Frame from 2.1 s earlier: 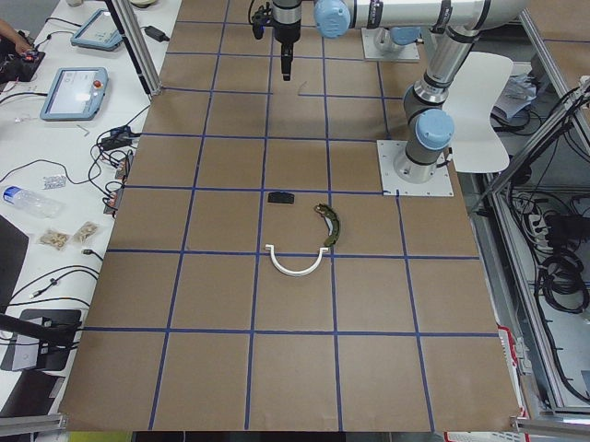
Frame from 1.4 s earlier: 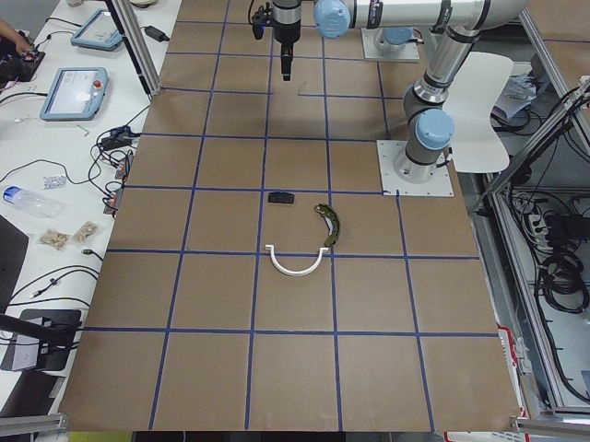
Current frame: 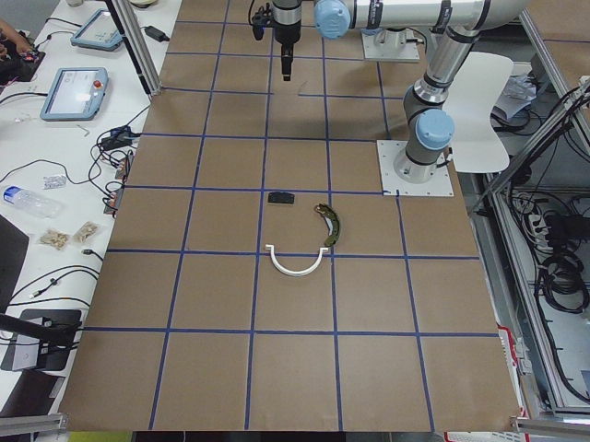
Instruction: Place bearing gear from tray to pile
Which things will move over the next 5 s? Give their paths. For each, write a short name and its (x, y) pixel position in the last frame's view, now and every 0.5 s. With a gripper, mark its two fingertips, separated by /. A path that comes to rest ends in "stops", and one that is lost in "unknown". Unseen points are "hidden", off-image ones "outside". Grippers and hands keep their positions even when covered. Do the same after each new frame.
robot's left gripper: (287, 81)/(289, 62) (287, 82)/(289, 63) (287, 82)/(289, 63) (288, 83)/(290, 64) (289, 83)/(290, 64) (289, 83)/(290, 64) (289, 84)/(290, 65) (289, 84)/(290, 65) (289, 85)/(290, 66) (288, 88)/(289, 69) (286, 93)/(286, 75)
robot's right gripper: outside outside outside outside outside outside outside outside (263, 32)/(263, 29) (277, 83)/(277, 80) (283, 103)/(284, 97)

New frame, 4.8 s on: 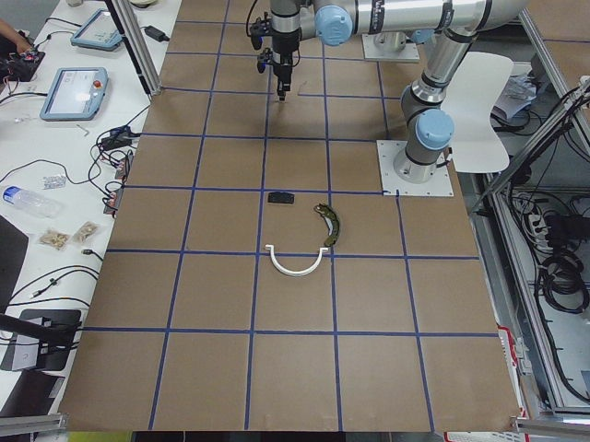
small black bearing gear: (281, 99) (281, 100) (280, 102) (280, 103) (280, 105) (280, 105) (280, 105) (281, 106) (281, 106) (281, 103) (269, 117)
robot's left gripper: (287, 92)/(287, 73) (284, 93)/(284, 75) (283, 94)/(283, 76) (275, 91)/(277, 75) (276, 100)/(279, 84) (278, 108)/(280, 94) (280, 109)/(282, 99) (282, 109)/(284, 101) (283, 109)/(285, 102) (282, 106)/(283, 102) (270, 114)/(271, 110)
robot's right gripper: (283, 101)/(284, 97) (278, 91)/(280, 81) (262, 37)/(262, 25) outside outside outside outside outside outside outside outside

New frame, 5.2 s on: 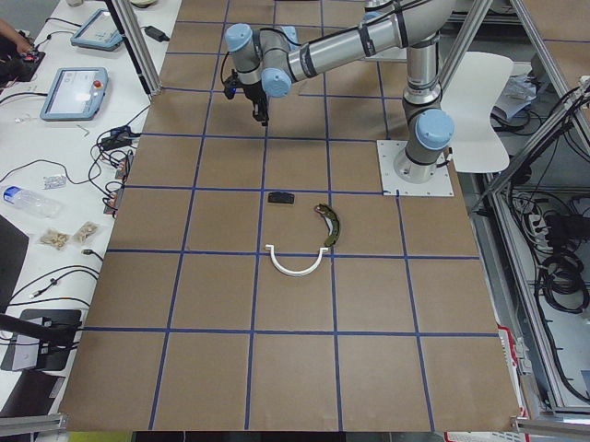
small black bearing gear: (265, 123) (271, 157) (277, 190) (282, 215) (286, 216) stops
small black bearing gear: hidden hidden hidden (266, 87) (273, 100) (279, 113) hidden (279, 113) stops
robot's left gripper: (266, 127)/(267, 123) (273, 176)/(274, 171) (286, 209)/(286, 203) (286, 218)/(287, 212) (287, 219)/(287, 210) (278, 210)/(280, 194) (262, 160)/(264, 141) (270, 120)/(273, 104) (278, 112)/(280, 96) (281, 119)/(282, 104) (282, 119)/(283, 108)
robot's right gripper: outside (260, 6)/(260, 3) (257, 52)/(258, 49) (272, 98)/(273, 95) (281, 112)/(282, 108) (263, 87)/(267, 75) (260, 14)/(263, 3) outside outside outside outside

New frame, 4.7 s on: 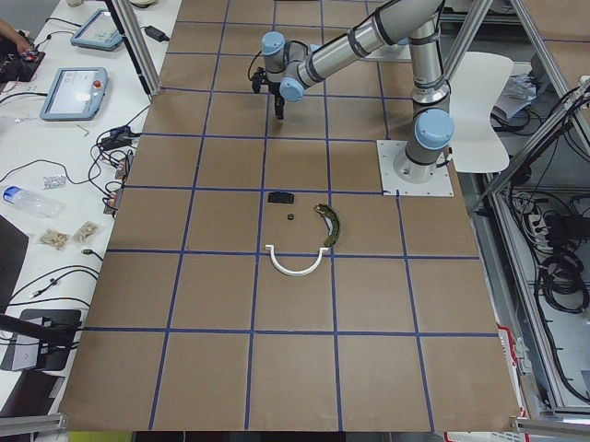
small black bearing gear: (280, 116) (280, 115) (280, 114) (276, 118) (263, 134) (264, 167) (273, 200) (282, 209) (291, 218) (295, 223) (295, 223)
robot's left gripper: (281, 119)/(283, 105) (282, 119)/(283, 109) (283, 117)/(283, 113) (276, 115)/(277, 111) (261, 128)/(262, 123) (265, 172)/(265, 166) (279, 206)/(280, 200) (286, 218)/(287, 212) (295, 225)/(296, 219) stops

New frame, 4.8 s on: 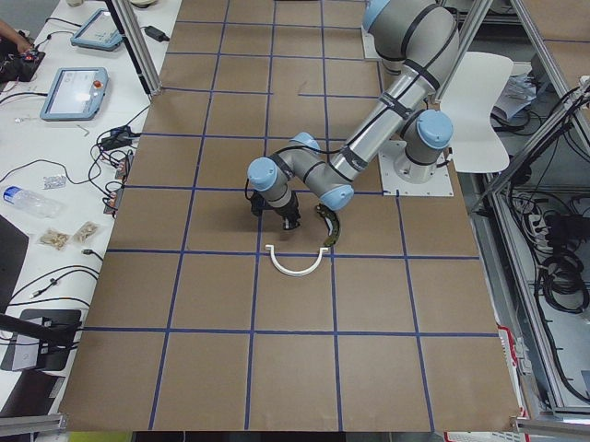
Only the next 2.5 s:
robot's left gripper: (298, 225)/(298, 219) (294, 226)/(296, 207) (268, 176)/(271, 153) (261, 106)/(263, 87) (271, 81)/(275, 64) (276, 78)/(279, 61)

